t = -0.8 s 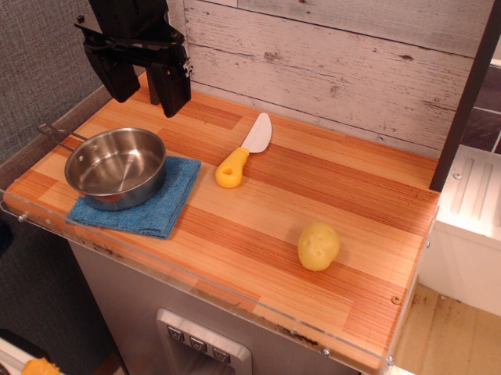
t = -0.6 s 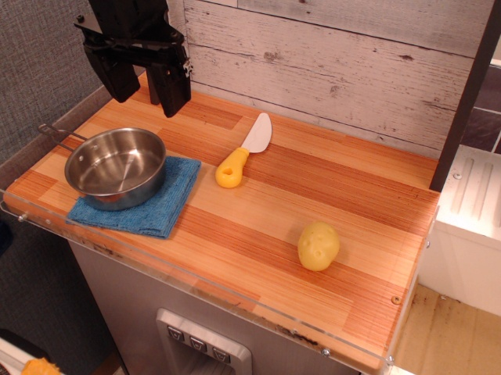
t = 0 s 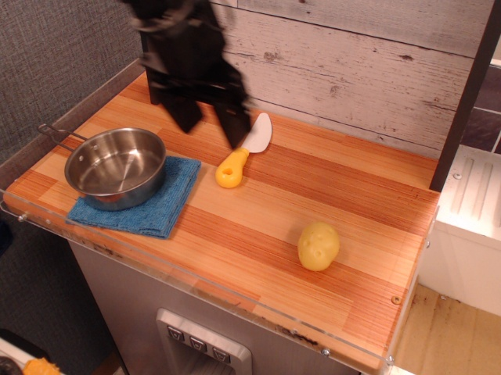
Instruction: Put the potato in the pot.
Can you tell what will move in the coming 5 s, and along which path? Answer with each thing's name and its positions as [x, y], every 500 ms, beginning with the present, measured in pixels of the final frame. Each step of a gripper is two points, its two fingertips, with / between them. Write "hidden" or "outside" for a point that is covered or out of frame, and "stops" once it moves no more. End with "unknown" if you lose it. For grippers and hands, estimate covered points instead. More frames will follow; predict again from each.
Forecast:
yellow potato: [319, 246] [319, 246] [319, 246] [319, 246] [319, 246] [319, 248] [301, 211] [196, 132] [83, 95] [75, 118] [101, 152]
black robot gripper: [189, 130]/[236, 146] [273, 191]/[336, 222] [283, 230]/[347, 259] [283, 234]/[346, 257] [291, 239]/[351, 257] [296, 243]/[348, 257] [280, 206]/[324, 219] [178, 125]/[218, 138] [66, 89]/[103, 99] [58, 113]/[93, 122] [85, 148]/[120, 156]

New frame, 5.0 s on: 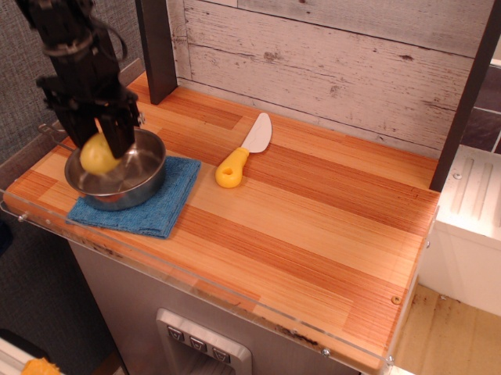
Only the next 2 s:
yellow potato: [101, 152] [94, 167] stops
black robot gripper: [85, 148]/[120, 156] [83, 144]/[128, 154] [114, 110]/[165, 121] [174, 109]/[228, 128] [193, 116]/[248, 137]

